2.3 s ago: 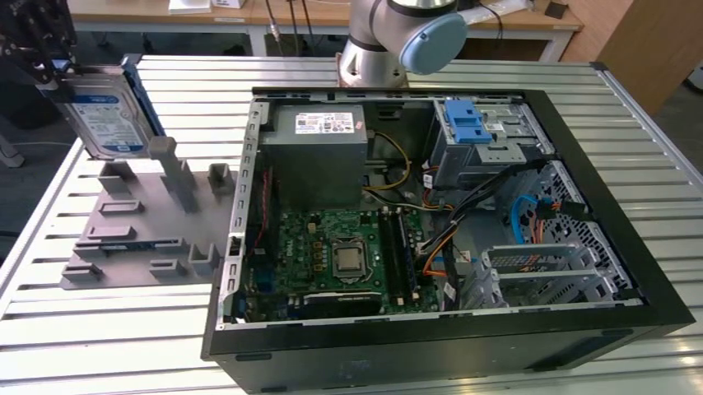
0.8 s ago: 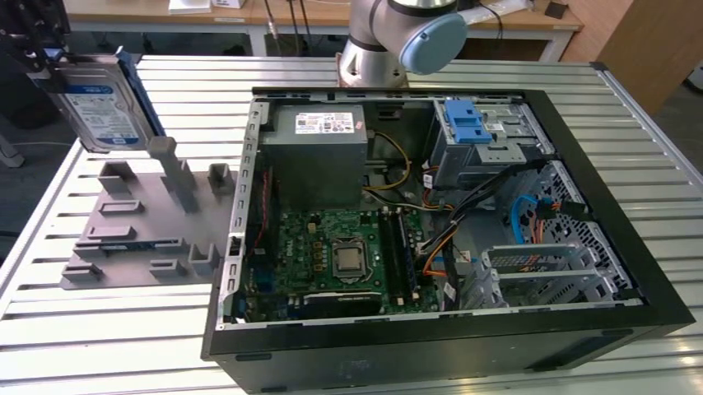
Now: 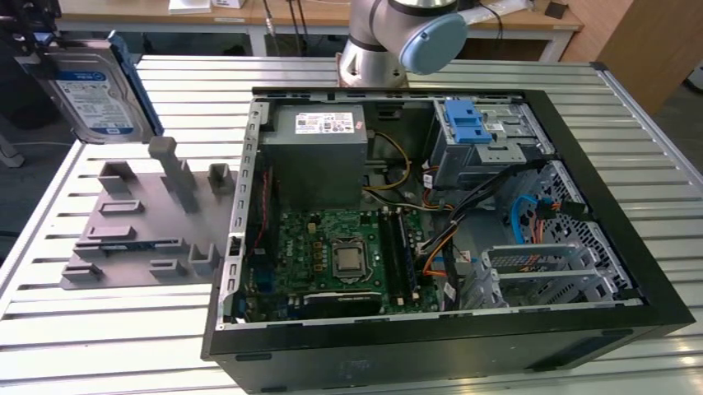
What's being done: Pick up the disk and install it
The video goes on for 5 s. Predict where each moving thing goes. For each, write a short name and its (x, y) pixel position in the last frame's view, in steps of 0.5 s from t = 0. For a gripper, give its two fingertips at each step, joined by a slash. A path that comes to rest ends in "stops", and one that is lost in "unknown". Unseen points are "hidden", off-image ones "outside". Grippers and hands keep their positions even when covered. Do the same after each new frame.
hard disk in blue caddy: (97, 93) (93, 86) (90, 80) (86, 73) (82, 66) (77, 57) (71, 48) (66, 38) (62, 27) (57, 27) (53, 32)
gripper: (64, 70)/(55, 83) (59, 62)/(49, 75) (55, 54)/(44, 67) (50, 45)/(39, 58) (45, 37)/(34, 50) (40, 28)/(28, 40) (33, 16)/(21, 29) (27, 4)/(13, 16) outside/(5, 3) outside/(0, 2) outside

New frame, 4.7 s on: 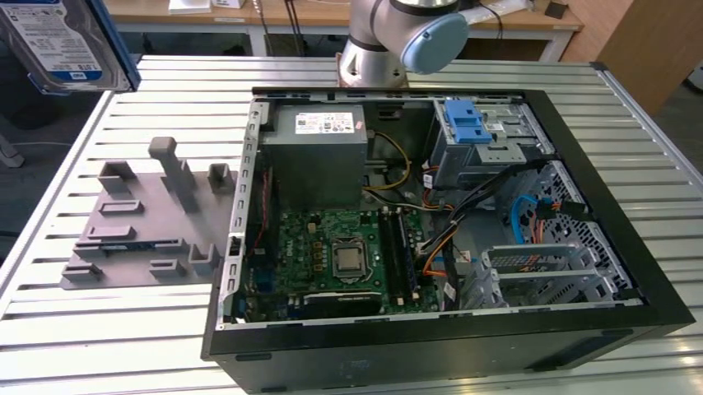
hard disk in blue caddy: (56, 29) (51, 35) (49, 40) (53, 43) (59, 45) (61, 49) (65, 53) (72, 55) (79, 58) (85, 60) (91, 63)
gripper: outside outside outside (7, 6)/outside (16, 8)/(1, 22) (19, 11)/(4, 25) (16, 16)/outside (19, 20)/(3, 35) (30, 21)/(15, 36) (39, 22)/(24, 37) (47, 24)/(32, 39)

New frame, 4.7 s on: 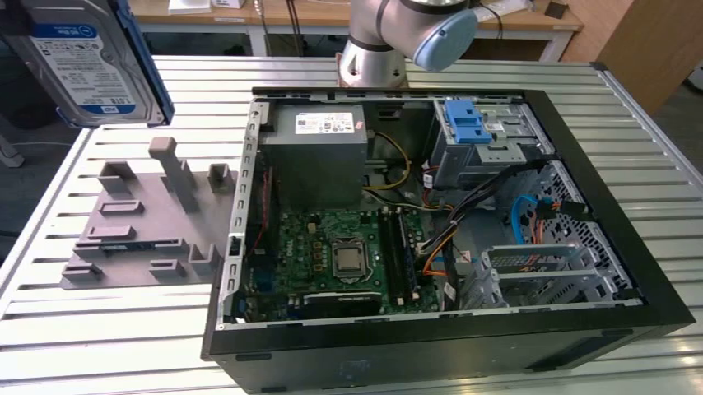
hard disk in blue caddy: (88, 61) (93, 64) (96, 67) (96, 69) (96, 73) (98, 77) (102, 81) (109, 83) (119, 84) (131, 85) (143, 86)
gripper: (42, 23)/(27, 38) (49, 25)/(35, 40) (52, 27)/(38, 42) (52, 30)/(37, 46) (50, 34)/(35, 50) (51, 37)/(36, 54) (57, 40)/(42, 57) (63, 42)/(48, 59) (73, 44)/(58, 61) (85, 45)/(72, 62) (98, 45)/(85, 62)

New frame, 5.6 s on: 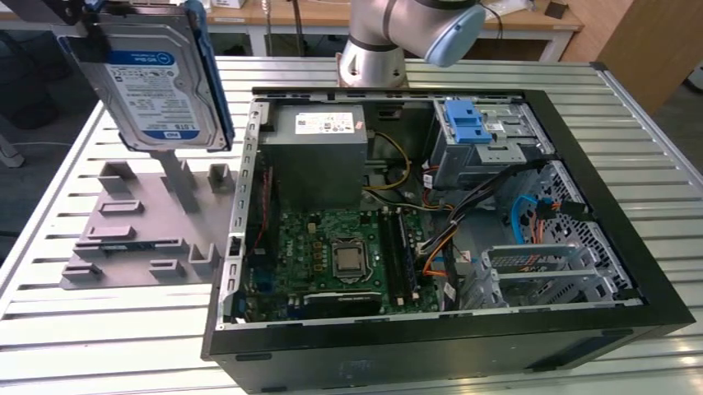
hard disk in blue caddy: (157, 88) (167, 89) (178, 91) (187, 92) (195, 94) (206, 95) (218, 97) (230, 97) (243, 98) (255, 98) (268, 99)
gripper: (113, 46)/(101, 63) (125, 47)/(114, 64) (135, 49)/(125, 66) (146, 50)/(135, 68) (156, 52)/(146, 69) (167, 53)/(158, 71) (180, 54)/(172, 71) (193, 54)/(186, 72) (206, 54)/(200, 72) (218, 56)/(212, 73) (229, 57)/(224, 74)

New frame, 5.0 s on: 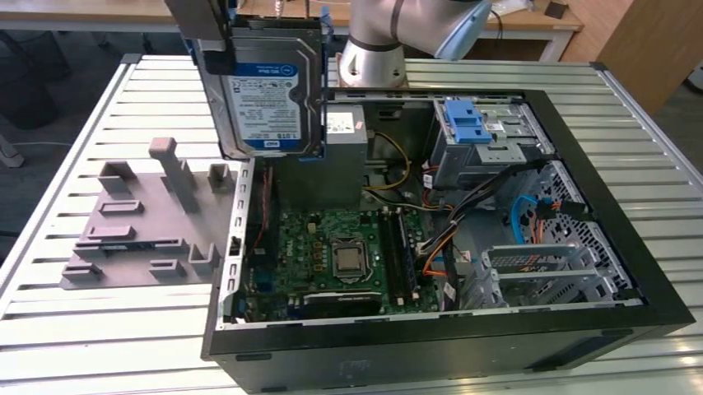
hard disk in blue caddy: (268, 99) (288, 99) (307, 99) (326, 99) (346, 99) (354, 99) (361, 99) (367, 99) (374, 99) (382, 99) (389, 100)
gripper: (229, 57)/(224, 74) (251, 57)/(248, 74) (273, 57)/(271, 74) (293, 57)/(292, 74) (311, 57)/(311, 74) (323, 57)/(323, 74) (330, 58)/(331, 74) (335, 58)/(336, 75) (342, 58)/(343, 75) (349, 58)/(351, 75) (358, 58)/(360, 75)

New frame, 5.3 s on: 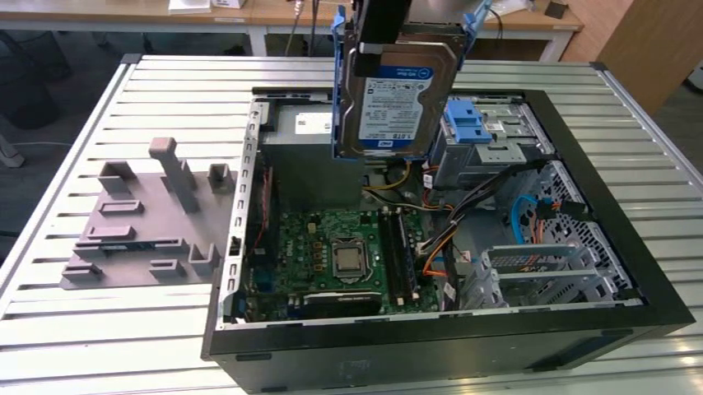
hard disk in blue caddy: (393, 100) (401, 103) (404, 107) (406, 116) (409, 126) (411, 135) (420, 143) (429, 149) (436, 151) (440, 160) (443, 166)
gripper: (364, 59)/(367, 75) (370, 60)/(373, 77) (372, 64)/(375, 81) (374, 74)/(377, 92) (376, 84)/(379, 103) (377, 94)/(381, 114) (384, 102)/(388, 123) (396, 105)/(401, 126) (402, 108)/(407, 129) (405, 117)/(410, 139) (409, 124)/(415, 148)

